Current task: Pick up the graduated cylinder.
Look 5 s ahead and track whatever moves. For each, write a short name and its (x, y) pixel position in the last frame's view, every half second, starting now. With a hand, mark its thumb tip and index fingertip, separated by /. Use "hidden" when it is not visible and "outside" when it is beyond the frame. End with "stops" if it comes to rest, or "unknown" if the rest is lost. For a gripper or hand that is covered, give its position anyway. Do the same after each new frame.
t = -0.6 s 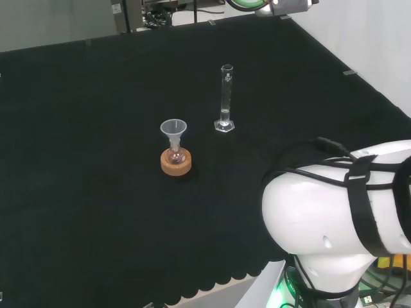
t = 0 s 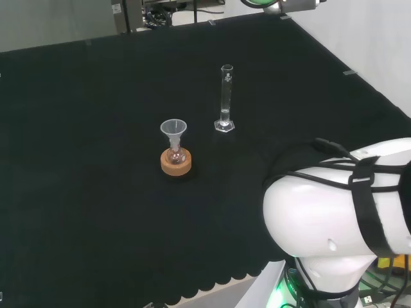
white robot hand: outside outside (228, 2)/(234, 0) (236, 26)/(243, 11) (238, 53)/(245, 32) (242, 58)/(248, 36) (249, 53)/(255, 27) (243, 73)/(245, 49) (236, 94)/(237, 70) (233, 102)/(233, 78) (226, 104)/(227, 80)

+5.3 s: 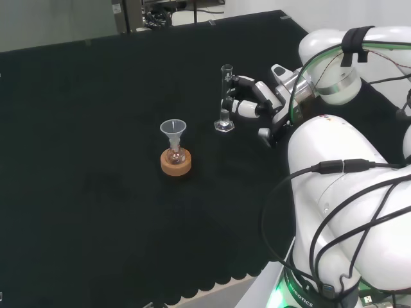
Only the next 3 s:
glass graduated cylinder: (225, 99) (225, 99) (225, 99) (225, 100) (226, 99) (230, 96) (234, 94)
white robot hand: (223, 103)/(226, 80) (224, 102)/(225, 81) (219, 101)/(220, 78) (218, 102)/(217, 84) (220, 102)/(218, 87) (223, 100)/(221, 86) (226, 98)/(224, 85)

